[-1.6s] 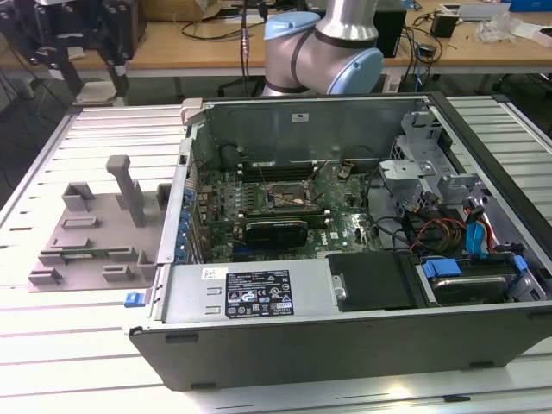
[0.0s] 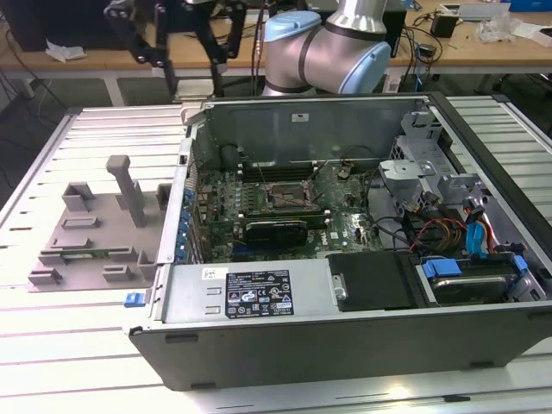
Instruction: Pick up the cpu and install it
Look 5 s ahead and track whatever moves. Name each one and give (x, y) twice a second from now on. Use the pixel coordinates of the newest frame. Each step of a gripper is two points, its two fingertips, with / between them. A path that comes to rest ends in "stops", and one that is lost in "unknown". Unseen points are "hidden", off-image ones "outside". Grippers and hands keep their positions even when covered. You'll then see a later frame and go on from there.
silver square CPU: (195, 90) (208, 92) (220, 95) (233, 97) (244, 101) (249, 108) (254, 116) (258, 124) (263, 131) (268, 138) (273, 145)
gripper: (220, 92)/(183, 93) (246, 92)/(208, 93) (259, 92)/(222, 93) (261, 97)/(224, 99) (265, 106)/(229, 107) (270, 114)/(235, 115) (276, 124)/(242, 125) (279, 130)/(246, 131) (282, 137)/(249, 138) (284, 144)/(253, 144) (290, 151)/(260, 151)

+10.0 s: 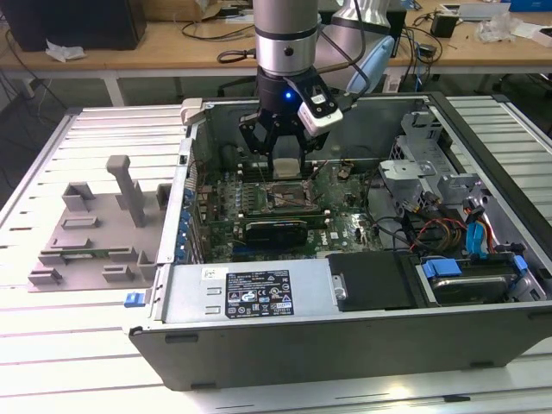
gripper: (300, 170)/(273, 171) (300, 172)/(274, 170) (300, 173)/(274, 169) (299, 175)/(274, 168) (299, 176)/(275, 168) (298, 177)/(275, 167) (297, 178)/(276, 167) (295, 179)/(277, 166) (294, 180)/(278, 166) stops

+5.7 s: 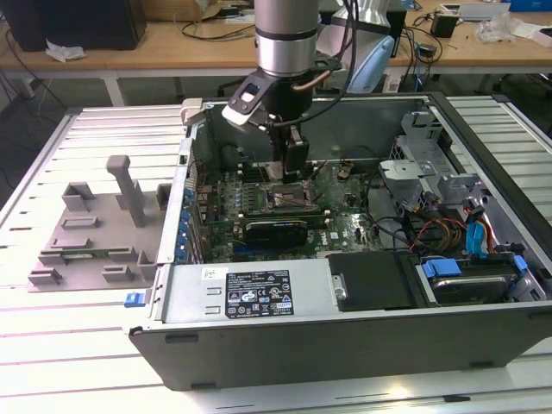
silver square CPU: (281, 171) (282, 173) (284, 175) (287, 179) (290, 183) (290, 186) (289, 189) stops
gripper: (288, 183)/(281, 166) (286, 186)/(282, 169) (289, 188)/(285, 171) (292, 192)/(288, 175) (292, 196)/(289, 179) (292, 199)/(289, 183) (291, 203)/(289, 186) stops

